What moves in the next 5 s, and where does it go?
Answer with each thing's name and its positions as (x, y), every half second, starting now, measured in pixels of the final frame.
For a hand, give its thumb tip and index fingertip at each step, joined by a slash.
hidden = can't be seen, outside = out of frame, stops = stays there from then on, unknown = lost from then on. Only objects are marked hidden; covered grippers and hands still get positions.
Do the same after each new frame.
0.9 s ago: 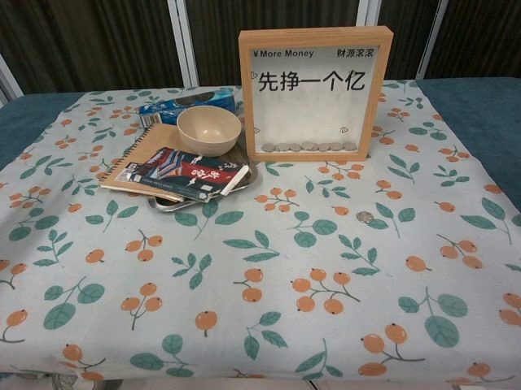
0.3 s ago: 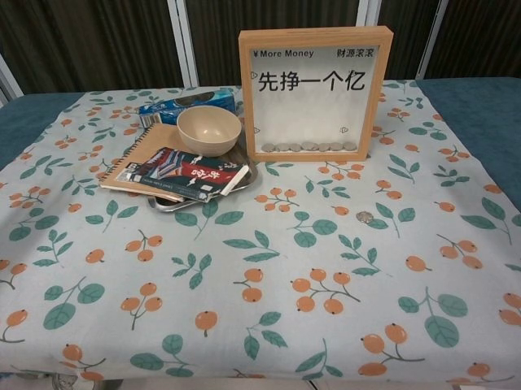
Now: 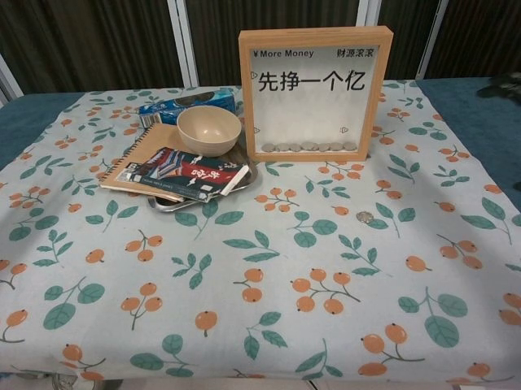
right robot hand: (519, 179)/(478, 93) (434, 221)/(396, 142) (389, 233)/(356, 162) (374, 229)/(358, 196) (372, 228)/(362, 207) (371, 226)/(364, 210) (369, 221)/(363, 212) (369, 220)/(362, 211) (367, 220)/(360, 210) (365, 220)/(354, 201) (363, 218)/(356, 200)

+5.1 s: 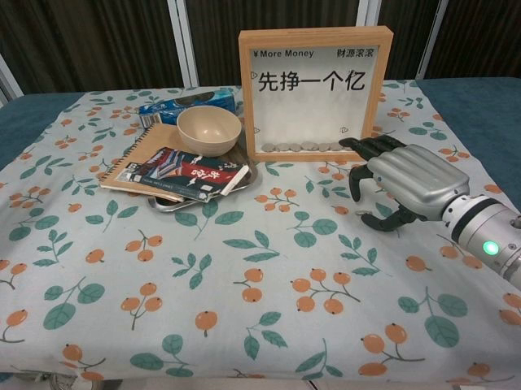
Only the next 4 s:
silver coin: (364, 213) (364, 210) (363, 208) (377, 166) hidden hidden hidden (324, 14) (322, 23)
right robot hand: (363, 217)/(357, 200) (364, 213)/(359, 202) (363, 210)/(362, 205) (379, 168)/(379, 162) outside outside outside (323, 13)/(328, 8) (322, 22)/(326, 16)

